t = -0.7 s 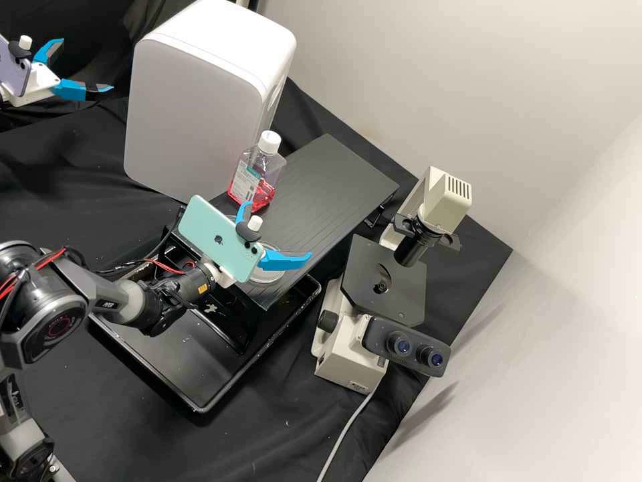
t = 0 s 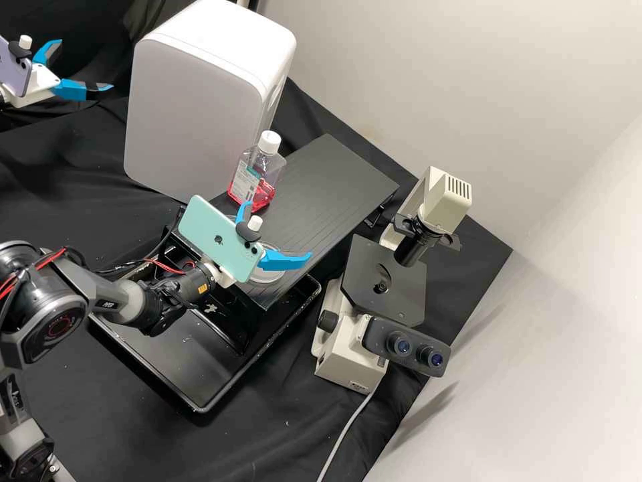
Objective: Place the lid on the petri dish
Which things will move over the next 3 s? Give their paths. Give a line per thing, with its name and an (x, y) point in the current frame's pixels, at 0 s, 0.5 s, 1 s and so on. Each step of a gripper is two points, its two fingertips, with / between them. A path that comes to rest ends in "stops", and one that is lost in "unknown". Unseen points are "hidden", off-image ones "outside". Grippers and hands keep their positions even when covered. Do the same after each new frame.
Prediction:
robot's left gripper: (108, 91)/(58, 49) (130, 125)/(88, 78) (130, 172)/(103, 121) (117, 197)/(102, 142) (109, 214)/(105, 155) (121, 216)/(115, 156) (121, 215)/(117, 155)

